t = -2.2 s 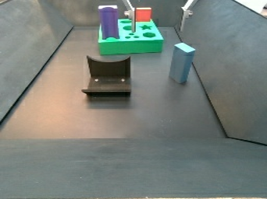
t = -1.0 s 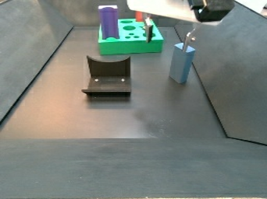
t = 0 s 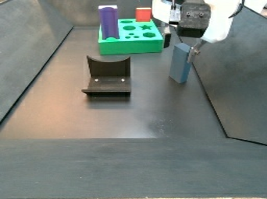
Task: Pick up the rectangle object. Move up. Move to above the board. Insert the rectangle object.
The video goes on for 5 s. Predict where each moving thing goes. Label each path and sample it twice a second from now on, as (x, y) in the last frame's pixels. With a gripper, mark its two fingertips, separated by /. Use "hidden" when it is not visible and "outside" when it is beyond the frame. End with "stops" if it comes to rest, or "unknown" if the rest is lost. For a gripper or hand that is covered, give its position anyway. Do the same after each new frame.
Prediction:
blue rectangular block: (182, 63) (182, 63) (183, 64) (182, 63) (183, 55) (190, 37) (197, 18) (205, 0) hidden hidden hidden
gripper: (166, 48)/(188, 61) (173, 55)/(192, 69) (178, 58)/(187, 64) (178, 57)/(186, 63) (178, 52)/(186, 58) (184, 35)/(193, 40) (193, 12)/(203, 16) outside outside outside outside

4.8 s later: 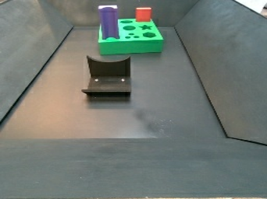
blue rectangular block: hidden hidden hidden hidden hidden hidden hidden hidden (115, 0) (113, 1) (110, 3)

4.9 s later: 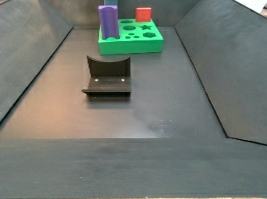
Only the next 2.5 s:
blue rectangular block: (111, 2) (108, 5) (107, 6) (109, 7) (110, 8) (111, 11)
gripper: outside (102, 3)/(111, 3) (101, 5)/(110, 6) (104, 6)/(112, 6) (105, 6)/(114, 6) (105, 8)/(114, 8)

